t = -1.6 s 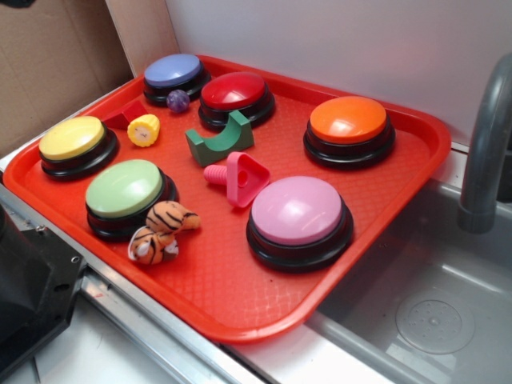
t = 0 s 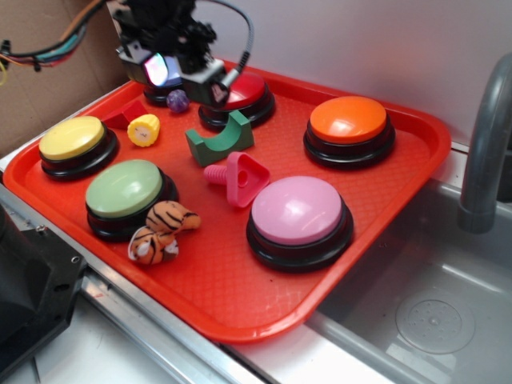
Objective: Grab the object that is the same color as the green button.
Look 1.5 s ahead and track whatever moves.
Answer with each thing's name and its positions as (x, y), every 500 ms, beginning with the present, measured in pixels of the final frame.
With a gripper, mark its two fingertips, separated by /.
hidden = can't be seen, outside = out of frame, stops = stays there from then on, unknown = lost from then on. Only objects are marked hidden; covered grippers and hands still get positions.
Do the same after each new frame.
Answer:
robot's right gripper: (161, 86)/(209, 100) (177, 126)/(225, 139) (185, 148)/(231, 162) (190, 154)/(227, 165)

